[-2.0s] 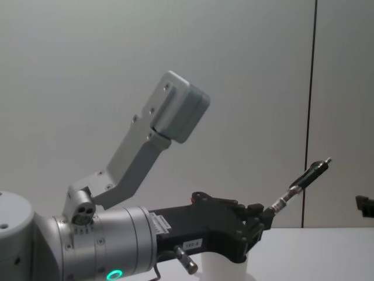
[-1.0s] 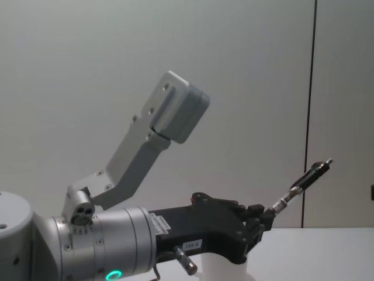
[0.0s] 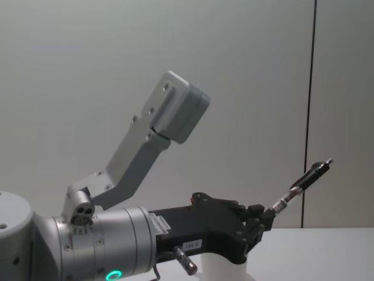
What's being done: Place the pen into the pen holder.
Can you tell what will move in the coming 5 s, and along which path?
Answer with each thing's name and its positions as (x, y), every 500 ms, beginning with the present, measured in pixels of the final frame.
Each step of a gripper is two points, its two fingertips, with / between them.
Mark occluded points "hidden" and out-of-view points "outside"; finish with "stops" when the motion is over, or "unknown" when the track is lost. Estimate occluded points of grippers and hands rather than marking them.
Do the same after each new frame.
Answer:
right gripper: outside (372, 198)/(373, 237) (358, 186)/(373, 225) (340, 179)/(363, 218) (321, 174)/(349, 213) (302, 168)/(336, 208) (292, 167)/(326, 208) (286, 165)/(320, 207) (290, 165)/(315, 198) (299, 165)/(312, 183) (305, 162)/(312, 171)

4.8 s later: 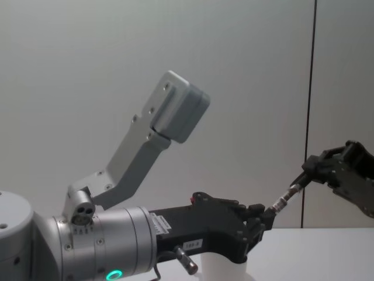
black ballpoint pen: (288, 197) (289, 193) (290, 187) (295, 173) (290, 165) (277, 167) (266, 167) (256, 168) (246, 180) (240, 209) (241, 234)
left gripper: (263, 208)/(274, 213) (259, 205)/(282, 223) (251, 198)/(293, 232) (247, 197)/(295, 235) stops
right gripper: (304, 164)/(311, 173) (306, 159)/(313, 168) (307, 151)/(313, 159) (311, 134)/(316, 142) (302, 126)/(307, 132) (284, 130)/(289, 135) (272, 131)/(277, 135) (261, 133)/(266, 136) (248, 142)/(253, 145) (236, 153)/(246, 152) (228, 155)/(244, 155)

